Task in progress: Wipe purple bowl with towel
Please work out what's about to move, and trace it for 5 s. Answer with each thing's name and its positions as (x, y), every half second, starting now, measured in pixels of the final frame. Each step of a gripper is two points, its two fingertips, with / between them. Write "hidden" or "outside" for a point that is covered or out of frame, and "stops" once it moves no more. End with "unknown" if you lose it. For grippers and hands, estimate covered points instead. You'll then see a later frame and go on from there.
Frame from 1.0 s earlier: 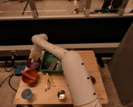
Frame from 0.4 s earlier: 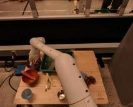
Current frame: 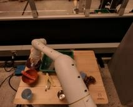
small light gray towel: (32, 65) (34, 63) (33, 62) (31, 63) (32, 65) (35, 65) (36, 63) (34, 62) (30, 63) (31, 65) (34, 66)
robot's right gripper: (32, 65)/(31, 65) (34, 65)/(33, 64) (33, 63)/(33, 63) (30, 64)/(29, 64) (31, 66)/(31, 66) (35, 67)/(34, 66) (37, 64)/(36, 64) (33, 63)/(33, 63) (30, 64)/(29, 64) (30, 67)/(29, 67) (34, 67)/(33, 67)

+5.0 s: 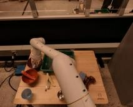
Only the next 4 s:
small light gray towel: (34, 66) (36, 64) (35, 62) (32, 62) (30, 63) (32, 65) (33, 65) (34, 63) (35, 61)
robot's right gripper: (34, 67)/(33, 67) (37, 65)/(37, 65) (35, 63)/(34, 63) (32, 63)/(31, 62) (30, 65)/(29, 65) (31, 67)/(30, 67) (35, 67)/(35, 67) (37, 65)/(37, 64) (36, 63)/(35, 62)

